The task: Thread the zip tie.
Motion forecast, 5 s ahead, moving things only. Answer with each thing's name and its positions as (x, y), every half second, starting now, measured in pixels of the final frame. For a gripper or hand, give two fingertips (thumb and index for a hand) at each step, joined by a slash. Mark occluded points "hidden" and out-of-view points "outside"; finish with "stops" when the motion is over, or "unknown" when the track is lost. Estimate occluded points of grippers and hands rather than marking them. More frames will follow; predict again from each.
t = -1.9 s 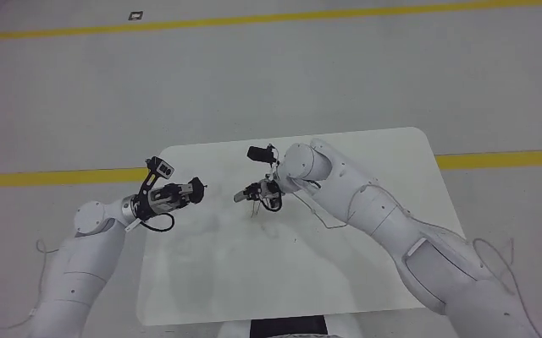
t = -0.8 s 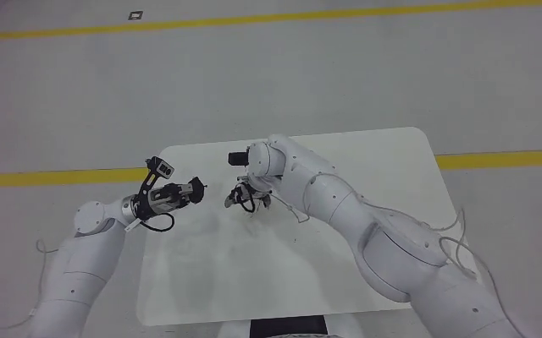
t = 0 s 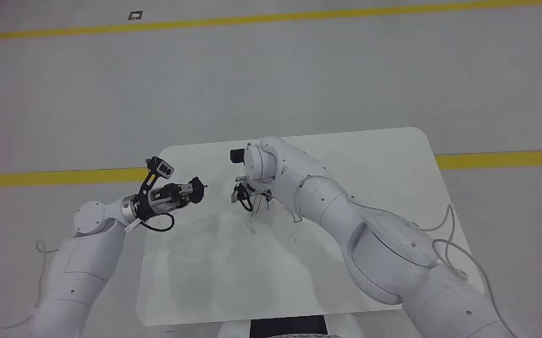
robot's right gripper: (229, 201)/(269, 194) (241, 201)/(260, 198) (244, 204)/(258, 202) (247, 208)/(256, 206) (251, 208)/(254, 207) (249, 207)/(256, 206) (249, 208)/(256, 207) (252, 207)/(259, 206) (256, 205)/(263, 203) stops

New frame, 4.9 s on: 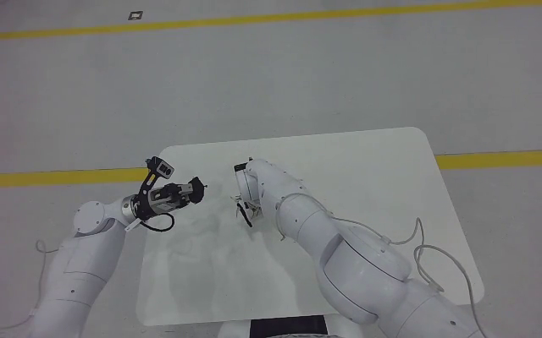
black zip tie: hidden hidden hidden hidden hidden (247, 195) (246, 184) (246, 176) (248, 165) (248, 156) (244, 153)
human hand: outside outside outside outside outside outside (42, 11)/(48, 20) (27, 19)/(39, 35) outside outside outside
robot's left gripper: (204, 186)/(204, 186) (204, 186)/(204, 186) (204, 186)/(204, 186) (204, 186)/(204, 186) (204, 186)/(204, 186) (204, 186)/(204, 186) (204, 186)/(204, 186) (204, 186)/(204, 186) (204, 186)/(204, 186) (204, 186)/(204, 186) (216, 188)/(216, 187)
robot's right gripper: (254, 208)/(263, 206) (256, 211)/(264, 208) (260, 208)/(261, 208) (253, 201)/(253, 201) (242, 200)/(243, 200) (245, 196)/(245, 196) (247, 186)/(247, 186) (243, 184)/(243, 184) (245, 174)/(246, 174) (245, 158)/(246, 159) (245, 149)/(245, 149)

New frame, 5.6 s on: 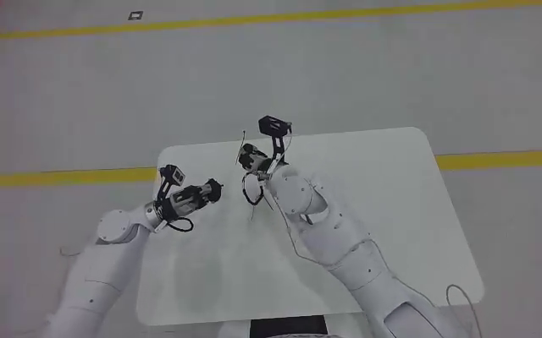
black zip tie: (240, 148) (238, 151) (235, 155) (235, 157) (235, 158) (232, 159) (230, 159) (229, 159) (228, 161) stops
robot's right gripper: (239, 151)/(240, 151) (232, 156)/(233, 156) (233, 158)/(233, 158) (236, 158)/(237, 158) (232, 161)/(233, 161) (231, 162)/(231, 162) (229, 160)/(230, 160) (228, 161)/(228, 161) (228, 163)/(228, 163) stops

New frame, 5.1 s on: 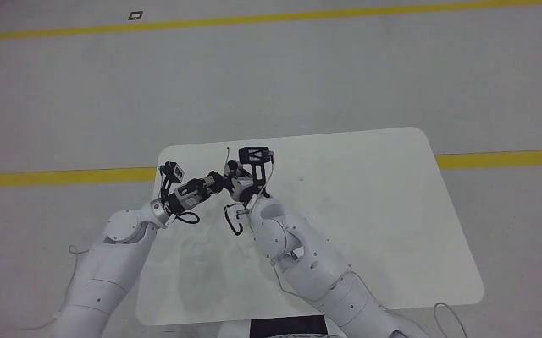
black zip tie: (226, 164) (226, 166) (225, 168) (225, 172) (225, 175) (226, 175) (223, 175) (217, 174) (211, 173) (207, 172) (207, 170)
small black zip tie: (221, 177) (221, 177) (221, 177) (221, 177) (221, 177) (221, 177) (219, 177) (214, 177) (208, 177) stops
robot's left gripper: (222, 176)/(222, 176) (222, 176)/(222, 176) (222, 176)/(222, 176) (222, 176)/(222, 176) (222, 176)/(222, 176) (222, 176)/(222, 176) (222, 176)/(222, 176) (222, 176)/(222, 176) (212, 172)/(212, 172) (207, 175)/(207, 175) (206, 174)/(206, 174)
robot's right gripper: (225, 166)/(225, 166) (227, 168)/(227, 168) (226, 170)/(226, 170) (225, 171)/(226, 171) (218, 163)/(241, 161) (228, 161)/(228, 161) (226, 164)/(226, 164) (223, 164)/(258, 163) (234, 163)/(265, 171) (241, 161)/(253, 182) (240, 163)/(231, 197)

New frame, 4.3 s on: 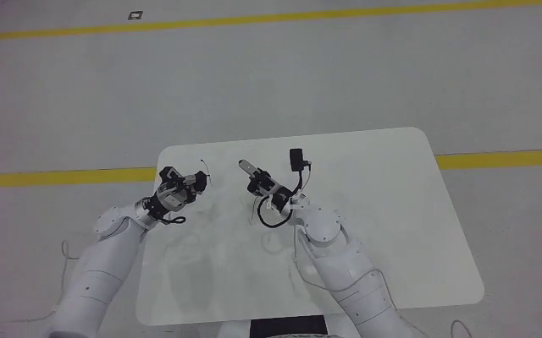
black zip tie: (207, 172) (207, 171) (208, 170) (209, 169) (210, 168) (210, 168) (209, 168) (210, 170) (214, 171) (218, 172) (221, 172)
robot's right gripper: (241, 161)/(253, 182) (240, 164)/(241, 193) (241, 160)/(229, 195) (244, 158)/(222, 198) (229, 163)/(213, 195) (221, 168)/(212, 186) (219, 172)/(215, 180) (218, 175)/(218, 175) (227, 170)/(227, 171) (230, 170)/(230, 171) (234, 170)/(234, 171)

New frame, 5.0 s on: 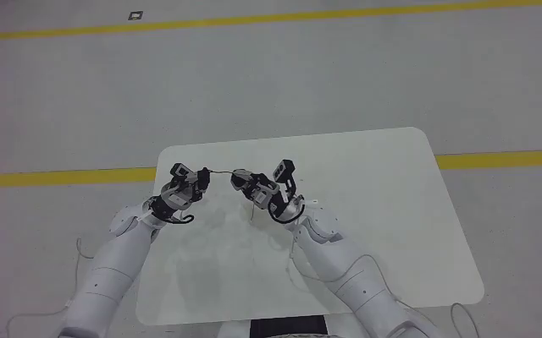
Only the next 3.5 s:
black zip tie: (221, 172) (224, 172) (227, 172) (228, 173) (218, 183) (215, 183) (226, 192) (230, 189)
small black zip tie: (208, 172) (208, 172) (208, 172) (208, 172) (208, 172) (208, 172) (222, 183) (227, 180)
robot's left gripper: (210, 172)/(210, 172) (210, 172)/(210, 172) (210, 172)/(210, 172) (210, 172)/(210, 172) (210, 172)/(210, 172) (210, 172)/(210, 172) (224, 183)/(223, 183) (227, 179)/(227, 179)
robot's right gripper: (234, 170)/(234, 171) (237, 170)/(237, 170) (241, 169)/(241, 170) (245, 169)/(245, 169) (252, 166)/(251, 166) (261, 155)/(250, 177) (283, 147)/(277, 164) (292, 140)/(288, 154)

